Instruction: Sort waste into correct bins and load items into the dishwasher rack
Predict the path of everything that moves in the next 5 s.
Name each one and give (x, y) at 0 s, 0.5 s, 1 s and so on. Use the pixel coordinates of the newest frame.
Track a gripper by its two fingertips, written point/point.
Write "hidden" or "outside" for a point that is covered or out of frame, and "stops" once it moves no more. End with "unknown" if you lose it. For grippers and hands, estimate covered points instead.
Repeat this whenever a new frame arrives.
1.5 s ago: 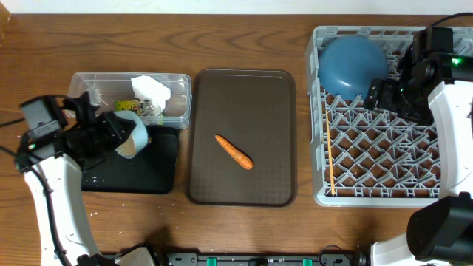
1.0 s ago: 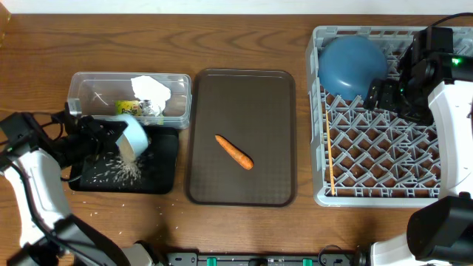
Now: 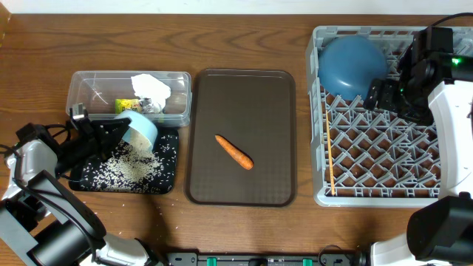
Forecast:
small light blue bowl: (136, 132) (142, 135) (147, 139) (153, 142) (152, 140) (154, 141) (154, 144) (160, 146) stops
white rice: (132, 163) (136, 165) (139, 166) stops
robot's left gripper: (128, 121)/(128, 120) (136, 131)/(136, 131) (147, 139)/(147, 139) (149, 139)/(149, 139) (149, 137)/(149, 137) (149, 138)/(149, 139) (148, 138)/(148, 138) (158, 143)/(159, 143) (160, 146)/(160, 146) (174, 149)/(174, 149) (169, 154)/(175, 154)

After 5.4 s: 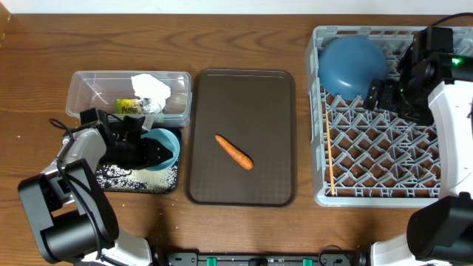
small light blue bowl: (159, 149) (158, 151) (157, 151) (157, 151) (157, 151) (157, 151) (157, 151) (156, 152) (155, 153) (151, 155) (148, 157)
robot's left gripper: (164, 156)/(172, 154) (159, 149)/(168, 147) (166, 148)/(166, 148) (167, 149)/(167, 149) (162, 141)/(165, 140) (149, 137)/(161, 135) (161, 143)/(175, 140) (165, 140)/(179, 136) (164, 143)/(175, 139) (160, 149)/(171, 146) (163, 152)/(168, 151)

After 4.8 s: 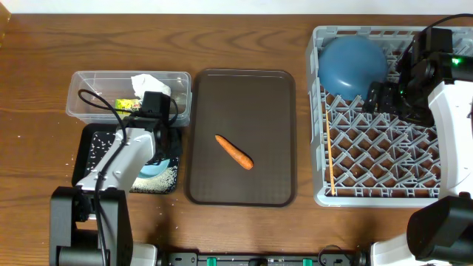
small light blue bowl: (149, 157) (146, 157) (147, 158) (147, 156) (152, 144) (140, 136) (146, 140) (141, 138) (139, 137) (136, 136) (134, 135)
robot's left gripper: (161, 153)/(171, 151) (165, 151)/(166, 151) (165, 154)/(166, 154) (164, 142)/(165, 142) (158, 133)/(159, 133) (136, 127)/(136, 127) (136, 131)/(136, 131) (131, 129)/(131, 129) (129, 127)/(129, 127) (127, 125)/(127, 125) (122, 122)/(122, 122)

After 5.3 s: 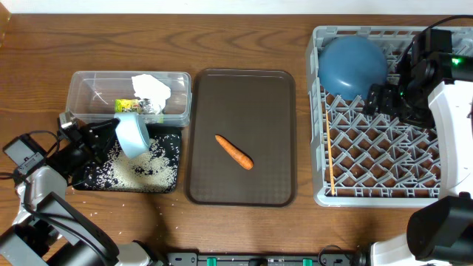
small light blue bowl: (132, 134) (133, 136) (132, 135) (134, 132) (167, 125) (209, 134) (236, 152) (232, 152) (228, 152) stops
orange carrot: (235, 152) (235, 152) (235, 152) (235, 152) (235, 152) (228, 159) (217, 169) (207, 174) (197, 179) stops
robot's left gripper: (117, 121)/(117, 121) (117, 121)/(116, 121) (115, 121)/(115, 121) (116, 120)/(116, 120) (150, 109)/(150, 109) (227, 122)/(227, 122) (242, 125)/(250, 125) (182, 131)/(197, 127) (128, 164)/(143, 150) (132, 169)/(147, 155) (132, 169)/(147, 154)
robot's right gripper: (366, 110)/(406, 120) (366, 110)/(406, 120) (367, 111)/(407, 121) (367, 111)/(407, 120) (367, 110)/(408, 120) (367, 110)/(408, 120) (367, 110)/(408, 120) (344, 98)/(380, 103) (256, 104)/(285, 89) (235, 138)/(251, 130) (245, 143)/(245, 143)

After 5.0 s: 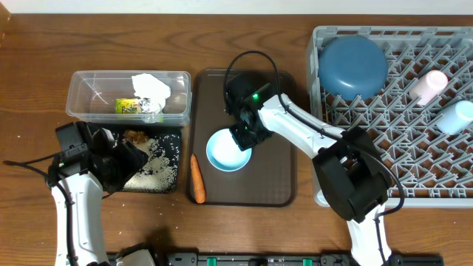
small light blue bowl: (228, 150) (250, 133) (254, 130) (254, 130) (254, 130) (254, 130) (255, 129) (260, 126) (263, 124) (262, 125) (258, 126)
robot's right gripper: (245, 143)/(245, 143) (270, 120)/(270, 120) (341, 72)/(341, 72) (312, 84)/(312, 84) (311, 86)/(311, 86) (311, 86)/(311, 86) (284, 85)/(286, 85) (261, 115)/(268, 112) (263, 126)/(269, 124) (263, 109)/(274, 104) (274, 114)/(285, 110)

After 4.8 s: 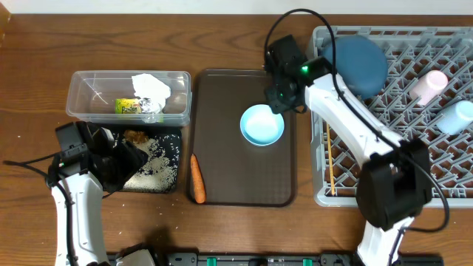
small light blue bowl: (262, 125) (252, 129) (256, 123) (262, 117) (265, 115) (265, 115) (258, 115) (294, 104) (362, 89) (429, 96) (439, 105)
robot's right gripper: (273, 104)/(286, 100) (269, 124)/(269, 124) (276, 118)/(276, 118) (298, 81)/(298, 81) (282, 97)/(289, 95) (278, 114)/(282, 113) (274, 113)/(274, 113) (296, 86)/(296, 86) (404, 88)/(404, 88) (464, 108)/(464, 108) (454, 117)/(454, 117)

